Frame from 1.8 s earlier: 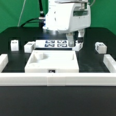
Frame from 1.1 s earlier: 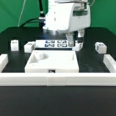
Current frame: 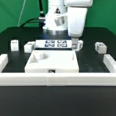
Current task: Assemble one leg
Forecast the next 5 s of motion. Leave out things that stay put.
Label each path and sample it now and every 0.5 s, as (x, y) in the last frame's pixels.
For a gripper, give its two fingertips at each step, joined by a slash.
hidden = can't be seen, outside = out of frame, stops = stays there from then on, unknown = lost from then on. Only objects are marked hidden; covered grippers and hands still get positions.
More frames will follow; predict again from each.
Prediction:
white square tabletop: (52, 62) (52, 62) (52, 62) (52, 62) (53, 62) (58, 62) (62, 62) (70, 62) (85, 64) (88, 64) (88, 64)
gripper: (74, 48)/(74, 44) (63, 49)/(64, 44) (62, 51)/(63, 46) (59, 55)/(60, 48) (54, 60)/(55, 52) (55, 56)/(55, 55) (55, 56)/(55, 56) (68, 56)/(67, 55) (79, 59)/(79, 58) (82, 58)/(82, 58) (82, 59)/(82, 57)

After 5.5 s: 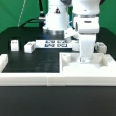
gripper: (83, 62)/(81, 55) (83, 60)/(81, 52) (83, 42)/(82, 37) (81, 42)/(85, 38) (83, 41)/(96, 38) (93, 40)/(109, 39) (91, 39)/(106, 39) (93, 39)/(108, 39) (94, 43)/(109, 42) (93, 47)/(107, 47) (94, 48)/(105, 47)

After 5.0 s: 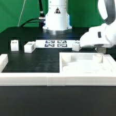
white table leg with tags: (100, 48) (99, 47) (100, 39) (101, 38) (102, 36) (104, 36) (106, 35) (108, 34) (109, 40) (111, 47) (110, 49)
gripper: (94, 48)/(105, 47) (96, 47)/(103, 47) (96, 40)/(103, 40) (97, 35)/(104, 35) (99, 38)/(106, 37) (100, 35)/(107, 34) (98, 34)/(106, 33) (103, 32)/(111, 31) (102, 36)/(110, 35) (106, 45)/(115, 44) (106, 48)/(114, 46)

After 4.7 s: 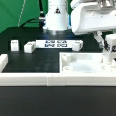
white table leg with tags: (110, 49) (110, 50) (109, 55) (107, 57) (106, 57) stops
gripper: (106, 47)/(114, 46) (104, 51)/(113, 49) (104, 52)/(112, 51) (103, 57)/(111, 55) (100, 57)/(114, 55) (98, 58)/outside (97, 50)/outside (96, 54)/(115, 50) (97, 54)/outside (102, 53)/(112, 51) (102, 53)/(112, 52)

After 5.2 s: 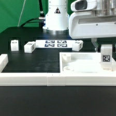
gripper: (102, 52)/(112, 52) (102, 52)/(111, 53) (101, 51)/(114, 54) (97, 53)/outside (100, 55)/outside (104, 54)/(113, 52) (104, 54)/(113, 53) (102, 54)/(113, 54) (102, 53)/(111, 55) (99, 52)/(115, 55) (96, 52)/outside

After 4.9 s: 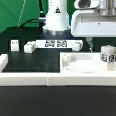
gripper: (97, 52)/outside (98, 55)/outside (102, 55)/(112, 53) (102, 55)/(112, 54) (103, 54)/(113, 55) (103, 53)/(110, 56) (102, 52)/(112, 57) (99, 52)/outside (98, 54)/outside (101, 54)/outside (104, 54)/(114, 54)

